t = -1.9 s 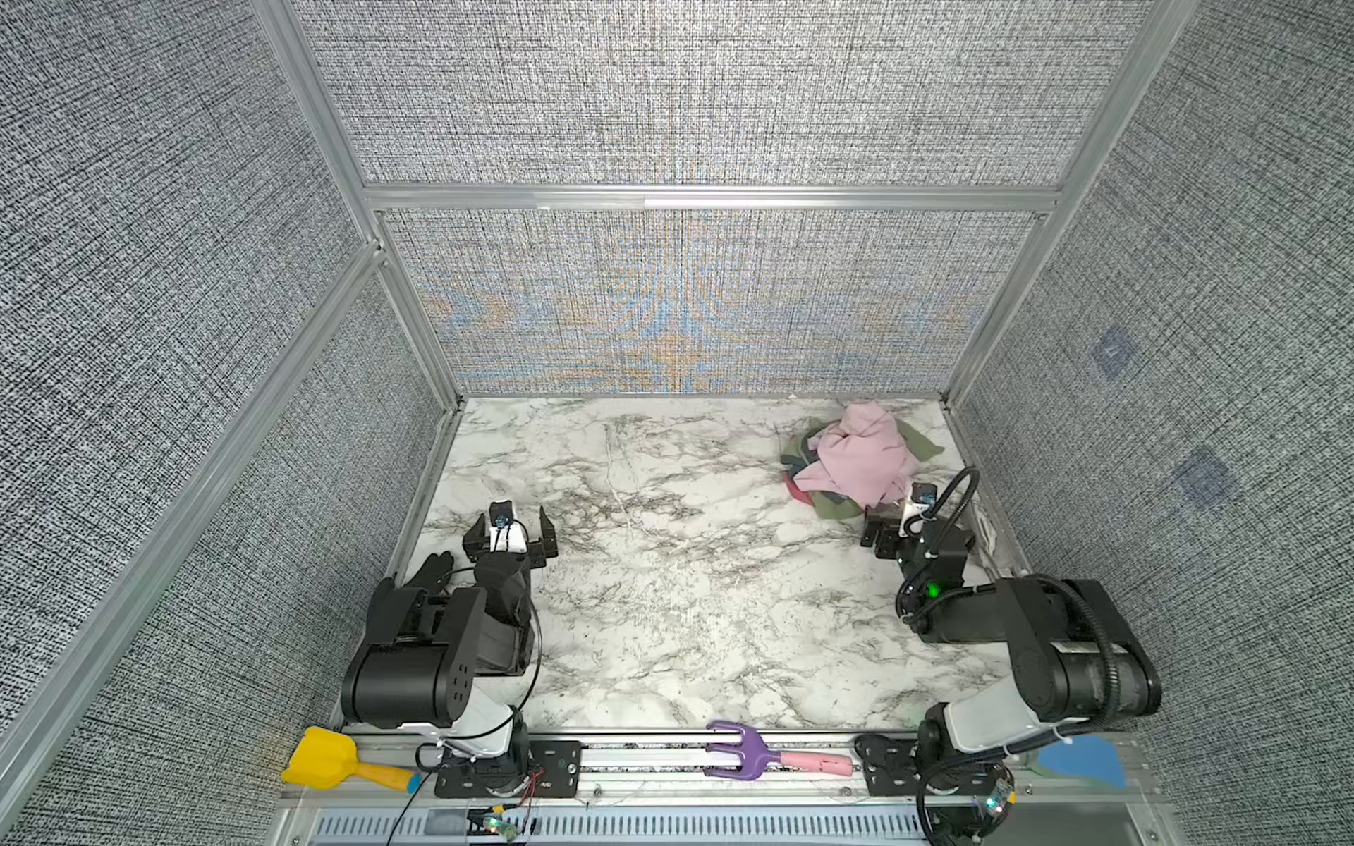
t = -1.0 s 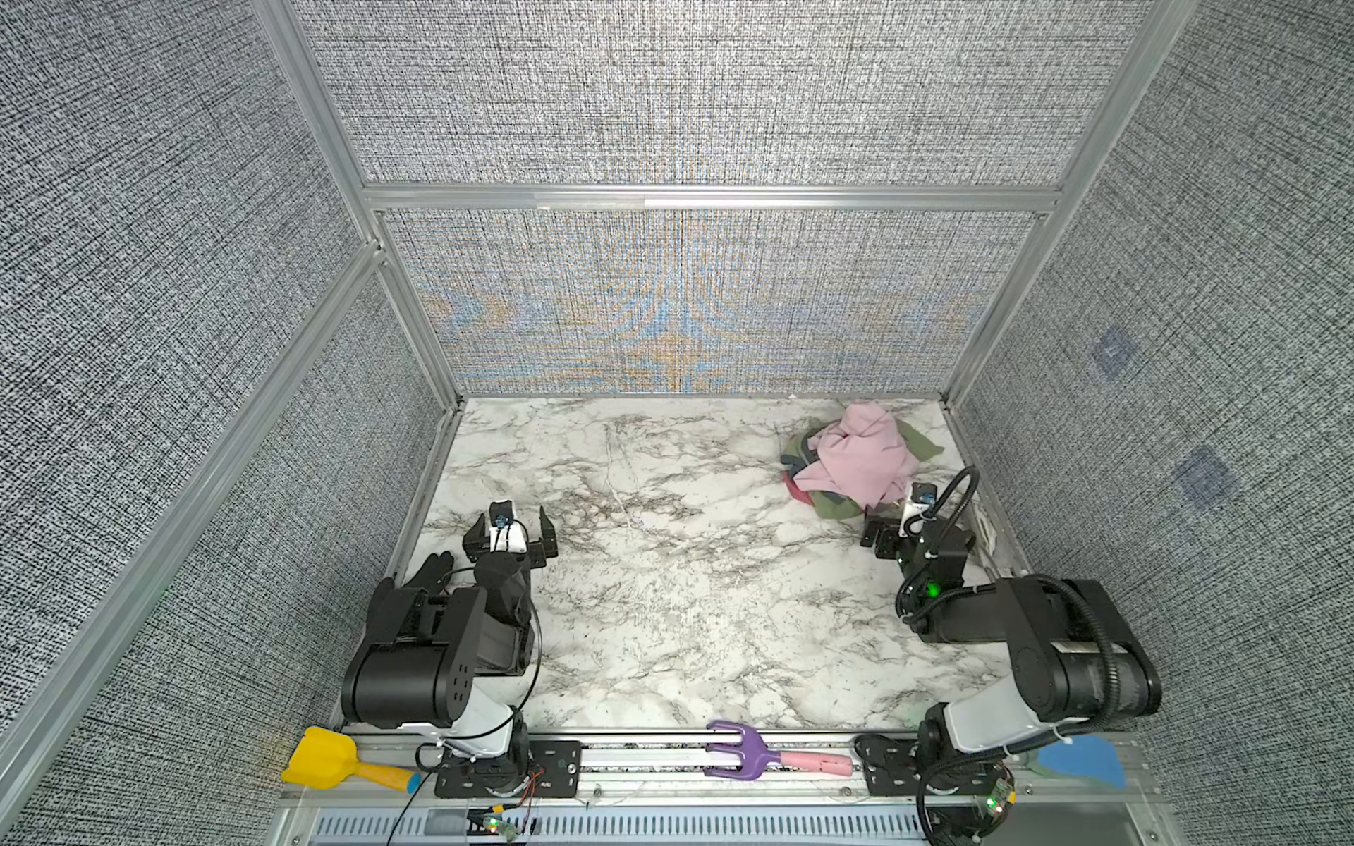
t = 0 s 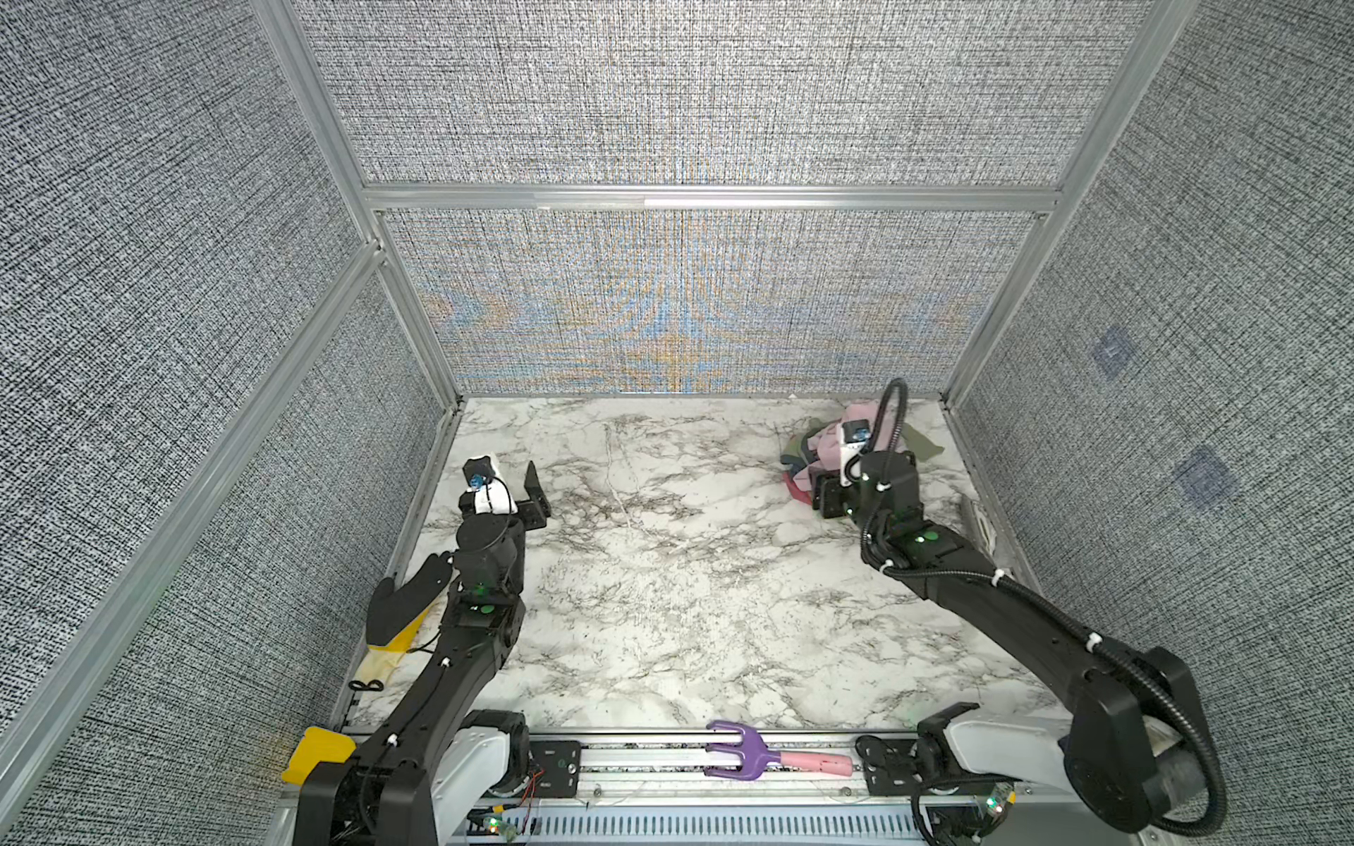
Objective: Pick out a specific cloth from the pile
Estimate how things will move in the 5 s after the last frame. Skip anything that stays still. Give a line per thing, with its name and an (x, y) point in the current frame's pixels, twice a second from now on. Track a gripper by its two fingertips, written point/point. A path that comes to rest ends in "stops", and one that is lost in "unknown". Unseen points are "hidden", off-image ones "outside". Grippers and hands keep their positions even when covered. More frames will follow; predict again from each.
olive green cloth: (855, 463) (855, 463) (855, 463) (855, 463) (855, 463) (855, 463) (855, 462) (860, 463) (867, 455) (864, 423) (834, 420)
red cloth: (815, 482) (815, 482) (815, 482) (815, 482) (815, 482) (815, 485) (824, 500) (822, 524) (819, 537) stops
pink cloth: (859, 455) (862, 453) (863, 453) (863, 453) (864, 453) (868, 452) (869, 449) (878, 458) stops
robot's left gripper: (489, 472)/(532, 464) (516, 491)/(556, 484) (517, 497)/(556, 489) (518, 499)/(558, 491) (517, 497)/(557, 490) (515, 497)/(555, 489) (512, 495)/(553, 487) (510, 495)/(551, 487) (510, 492)/(552, 484) (514, 484)/(555, 477) (512, 477)/(553, 469)
robot's right gripper: (813, 469)/(851, 464) (785, 510)/(807, 508) (797, 499)/(813, 499) (818, 512)/(832, 511) (822, 512)/(836, 511) (833, 505)/(834, 505) (851, 479)/(851, 479) (871, 438)/(872, 438) (901, 405)/(902, 405) (895, 358)/(896, 358) (877, 279)/(878, 279)

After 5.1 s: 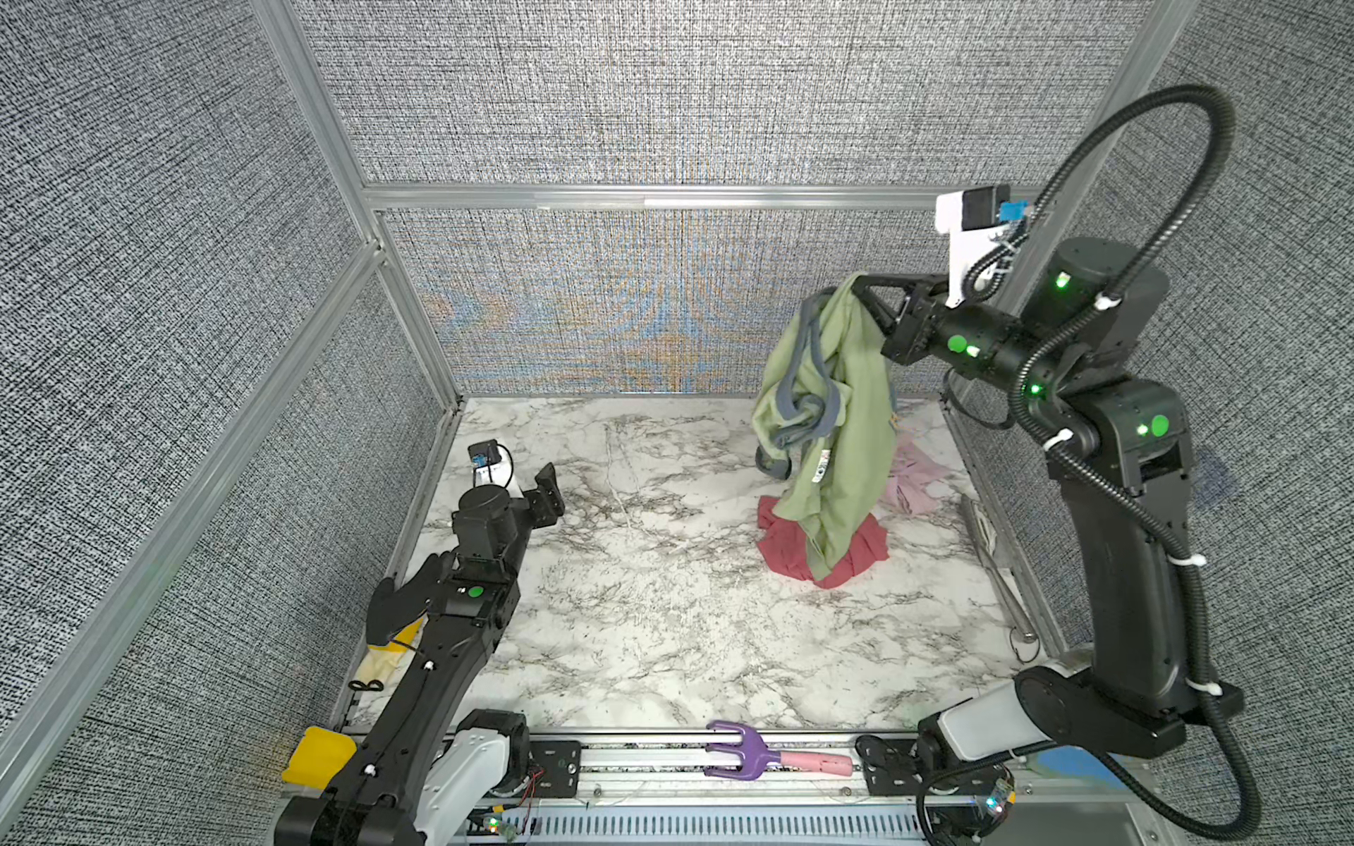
olive green cloth: (827, 421) (710, 461) (630, 505) (604, 537) (600, 534) (599, 533) (599, 533) (599, 533) (597, 532) (592, 531) (578, 531)
robot's left gripper: (510, 474)/(551, 466) (470, 464)/(518, 451) (440, 479)/(493, 462) (440, 489)/(495, 474) (541, 531)/(582, 526) (638, 540)/(673, 545) (696, 521)/(721, 529) (705, 527)/(725, 535) (702, 527)/(704, 528) (694, 467)/(696, 467) (560, 461)/(563, 461)
robot's right gripper: (858, 281)/(859, 280) (711, 362)/(711, 362) (592, 396)/(593, 395) (531, 475)/(551, 464) (669, 488)/(690, 483) (760, 535)/(785, 532) (790, 535)/(817, 534) (789, 528)/(816, 527) (790, 530)/(816, 529) (790, 523)/(816, 522) (781, 516)/(807, 514)

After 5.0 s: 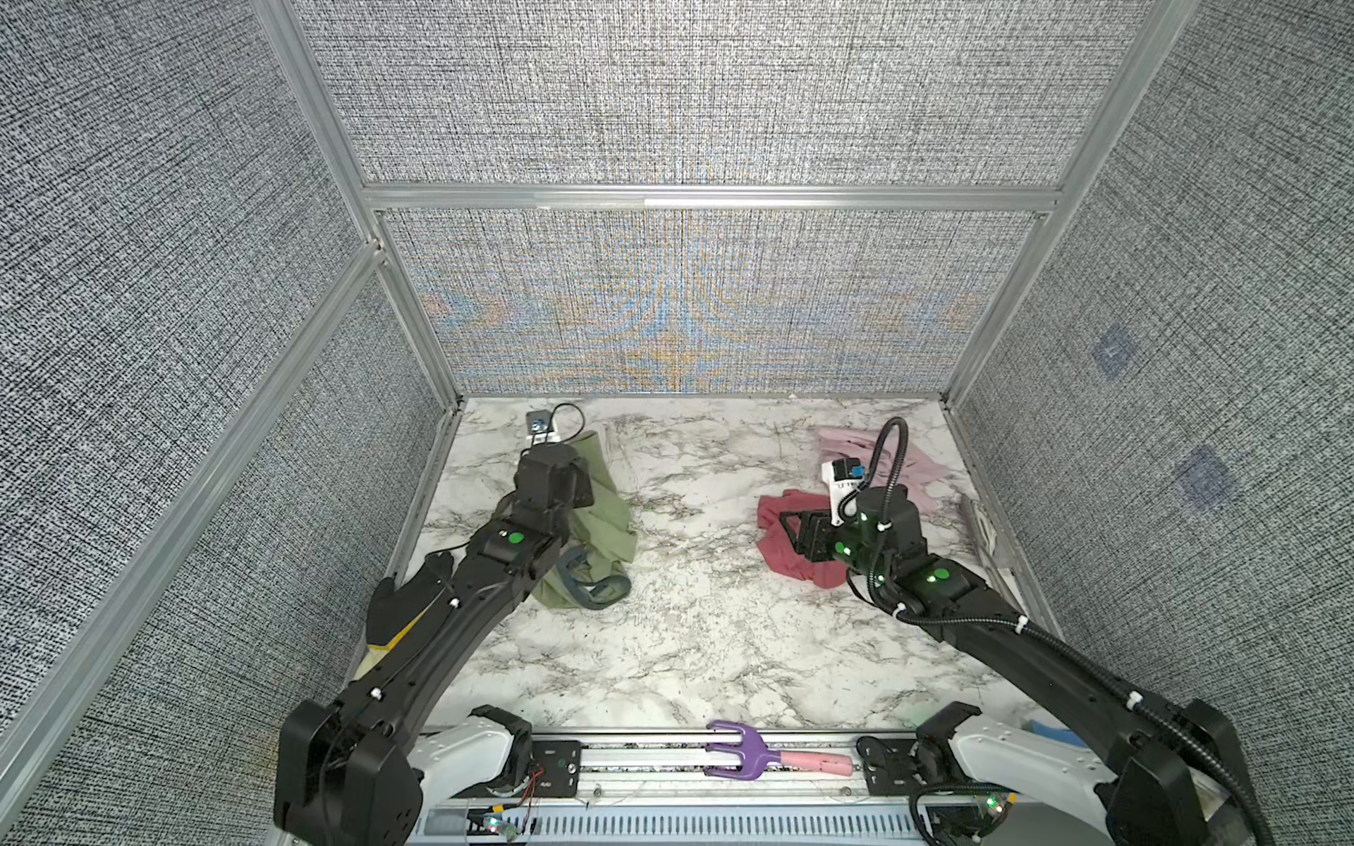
robot's left gripper: (560, 461)/(563, 461) (505, 517)/(508, 516) (486, 520)/(514, 503) (564, 545)/(591, 540) (607, 592)/(636, 592) (619, 588)/(643, 590) (627, 576)/(630, 576) (584, 532)/(587, 531) (542, 463)/(545, 462) (547, 461)/(549, 460) (559, 486)/(561, 486)

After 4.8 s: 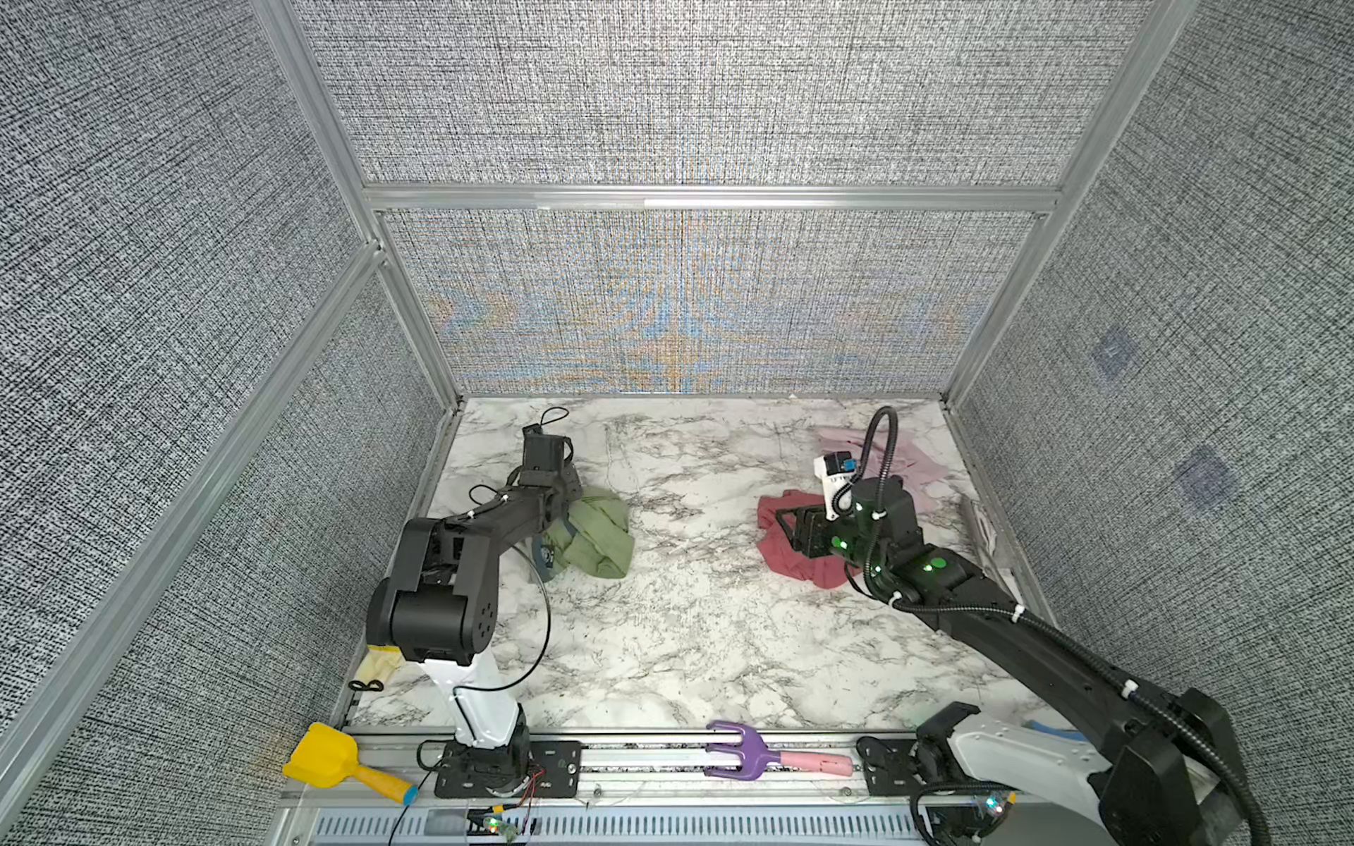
robot's left gripper: (557, 480)/(559, 479) (540, 471)/(567, 461) (588, 503)/(620, 502) (614, 576)/(643, 579) (614, 578)/(641, 580) (631, 562)/(633, 562) (594, 515)/(597, 514) (540, 498)/(542, 497) (538, 517)/(541, 516) (529, 518)/(545, 510) (538, 509)/(566, 501)

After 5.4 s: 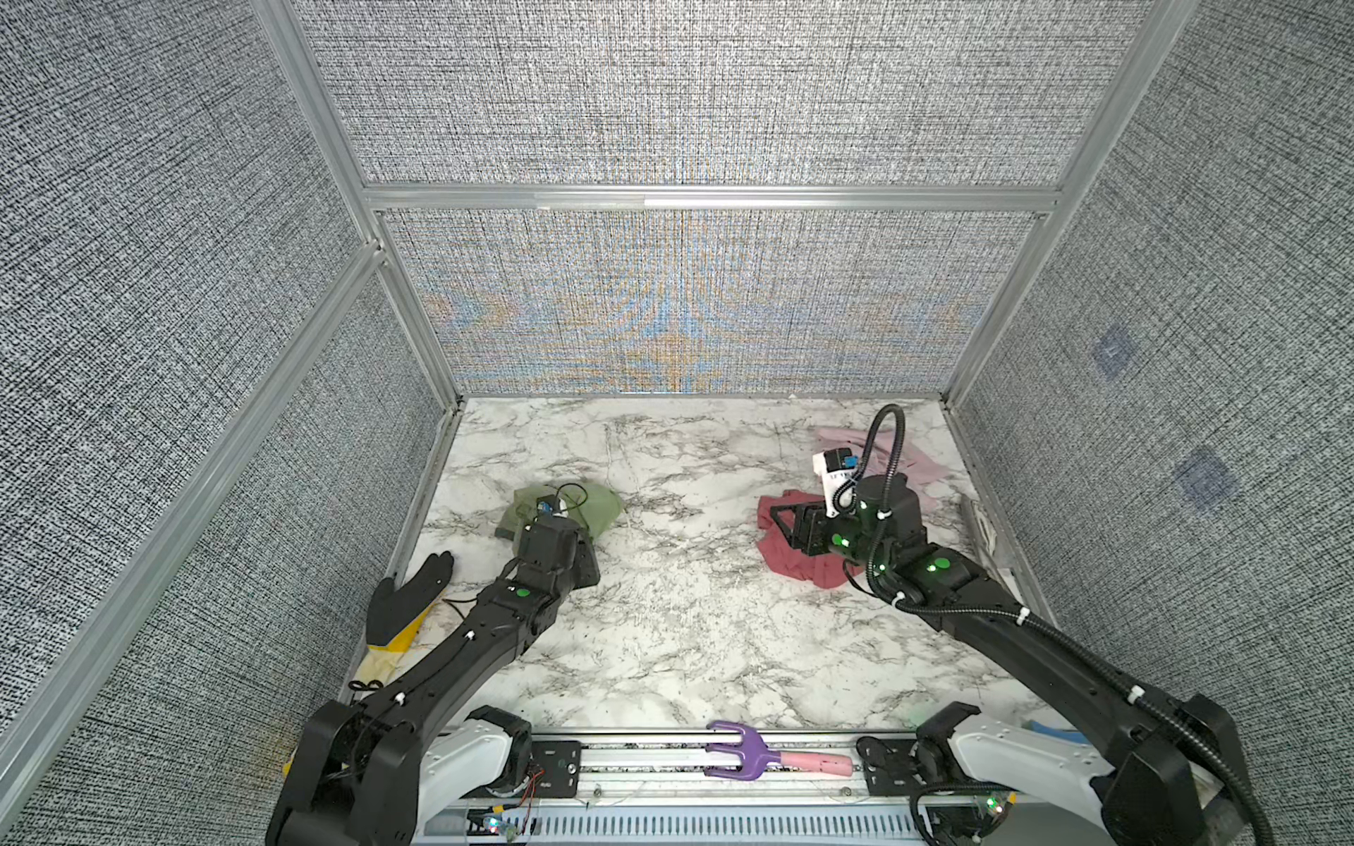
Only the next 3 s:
olive green cloth: (559, 514) (552, 484) (545, 472) stops
robot's left gripper: (566, 554)/(593, 549) (543, 515)/(568, 505) (532, 479)/(558, 469) (500, 522)/(537, 512) (479, 526)/(523, 515) (488, 524)/(533, 516) (483, 515)/(539, 507)
robot's right gripper: (772, 510)/(796, 507) (765, 502)/(790, 499) (793, 491)/(820, 490) (881, 519)/(924, 526) (887, 522)/(936, 530) (881, 517)/(931, 524) (875, 508)/(929, 514)

